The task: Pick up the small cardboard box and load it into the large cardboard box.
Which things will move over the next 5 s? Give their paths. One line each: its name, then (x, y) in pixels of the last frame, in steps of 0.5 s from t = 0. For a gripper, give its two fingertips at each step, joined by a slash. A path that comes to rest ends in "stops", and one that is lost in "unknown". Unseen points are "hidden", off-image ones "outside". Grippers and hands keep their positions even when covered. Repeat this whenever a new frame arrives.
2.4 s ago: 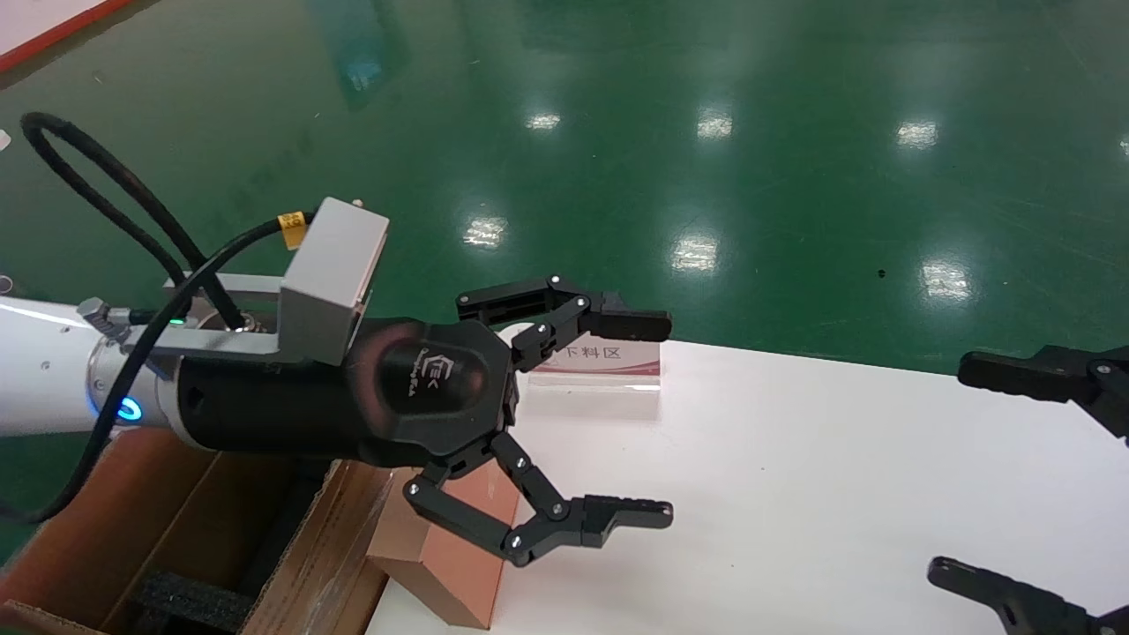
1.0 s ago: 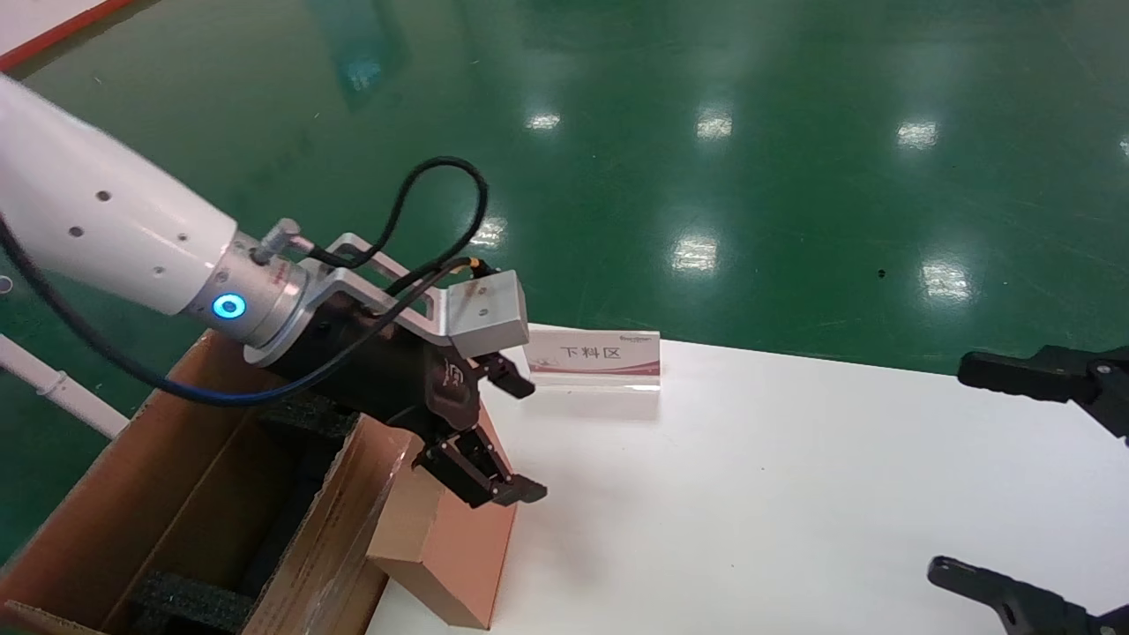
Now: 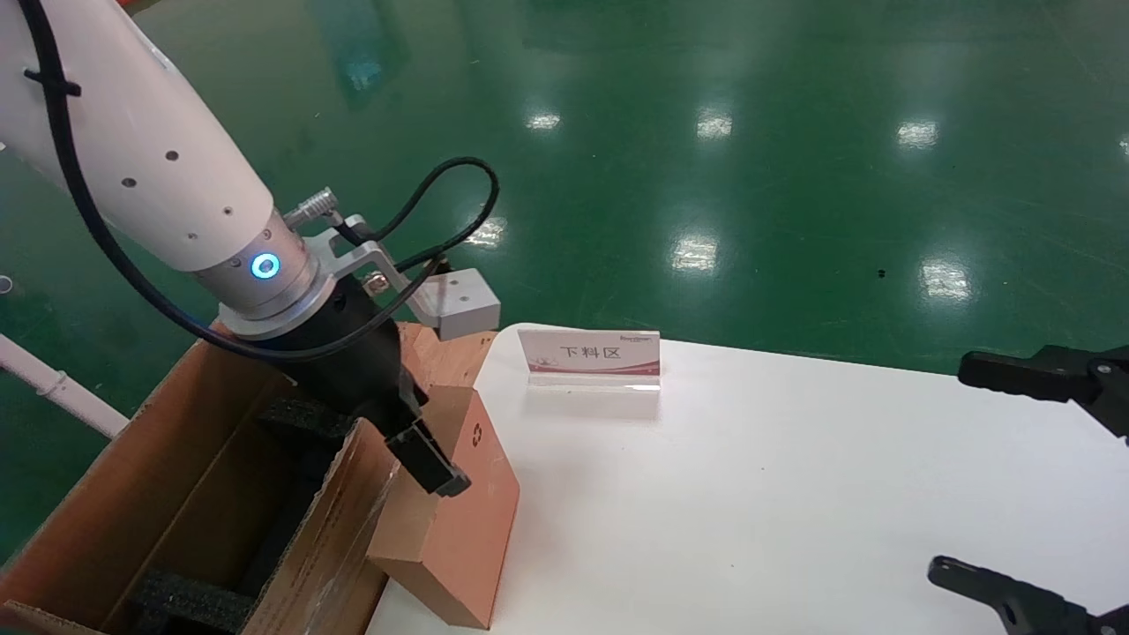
small cardboard box: (448, 506) (446, 506) (442, 506) (439, 506) (438, 508) (437, 508) (455, 396) (432, 234) (277, 176) (164, 349) (141, 411)
robot's left gripper: (463, 482)/(439, 412) (449, 509)/(423, 440) (441, 524)/(415, 456) (436, 526)/(410, 459) (437, 524)/(413, 460) (436, 517)/(418, 471) (445, 455)/(435, 433) (418, 227)/(405, 210) (250, 192)/(234, 174) (164, 333)/(149, 318) (140, 392)/(124, 380)
robot's right gripper: (941, 578)/(961, 365) (941, 579)/(961, 365) (941, 578)/(961, 365) (942, 578)/(962, 365) (938, 573)/(958, 367) (919, 538)/(936, 385) (903, 487)/(912, 418) (902, 458)/(903, 442) (902, 455)/(903, 445) (902, 458)/(903, 443) (902, 483)/(910, 421)

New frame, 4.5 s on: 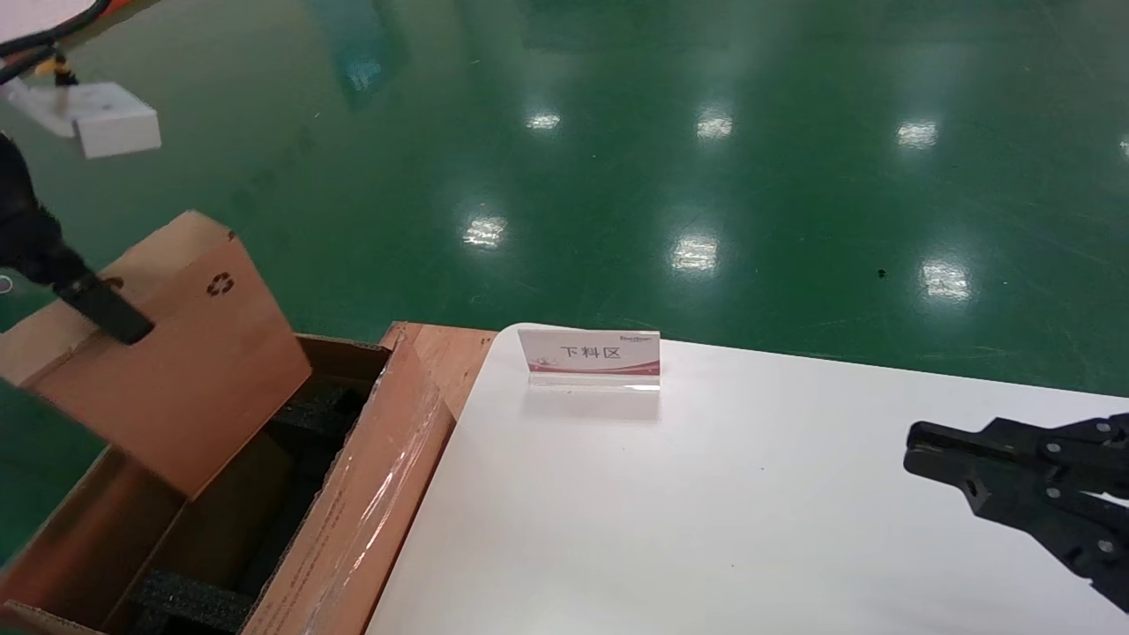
small cardboard box: (164, 349) (141, 411) (145, 450) (148, 443) (151, 437) (147, 444) (143, 459) (153, 470) (157, 478) (163, 485) (187, 494)
robot's left gripper: (164, 333)/(149, 318) (140, 392)/(124, 380) (150, 434)/(134, 423) (158, 437)/(141, 427) (162, 421)/(146, 411) (158, 427)/(145, 419) (153, 442)/(140, 434) (160, 447)/(148, 439) (151, 467)/(139, 458) (151, 469)/(136, 459) (158, 473)/(126, 452)
robot's right gripper: (902, 458)/(903, 443) (902, 483)/(910, 421) (918, 536)/(935, 385) (937, 571)/(957, 368) stops

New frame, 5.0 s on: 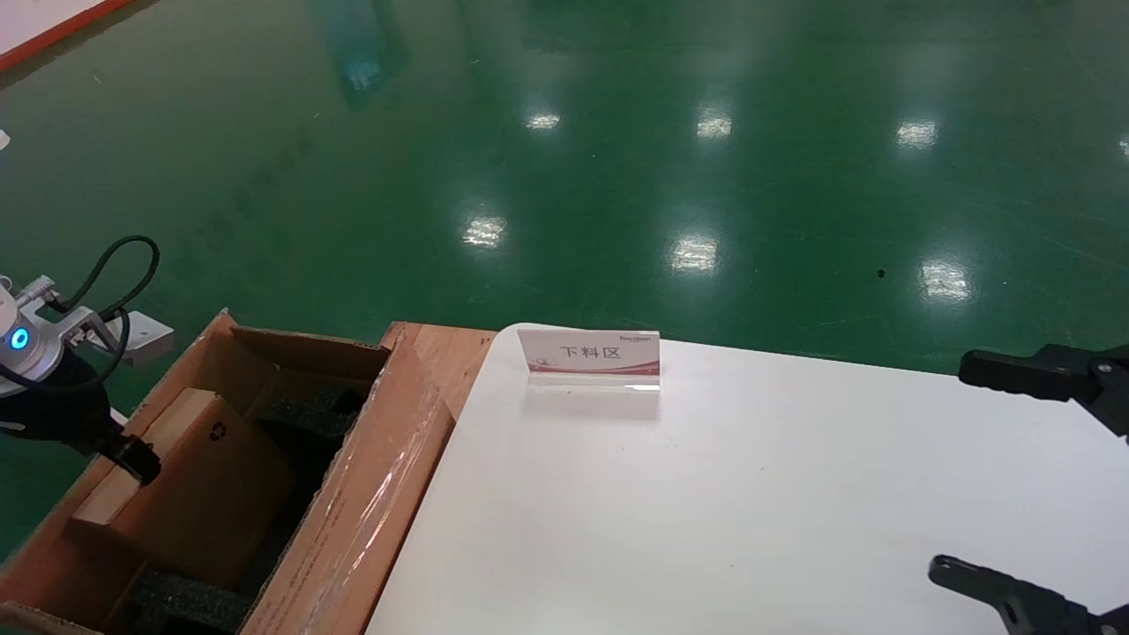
small cardboard box: (187, 494) (252, 538) stops
robot's left gripper: (158, 473)/(126, 452) (232, 411)/(187, 381) (353, 317)/(307, 280) (470, 340)/(436, 289) (597, 415)/(577, 339) (685, 483)/(678, 373) (690, 516)/(693, 367) (659, 518)/(663, 355) stops

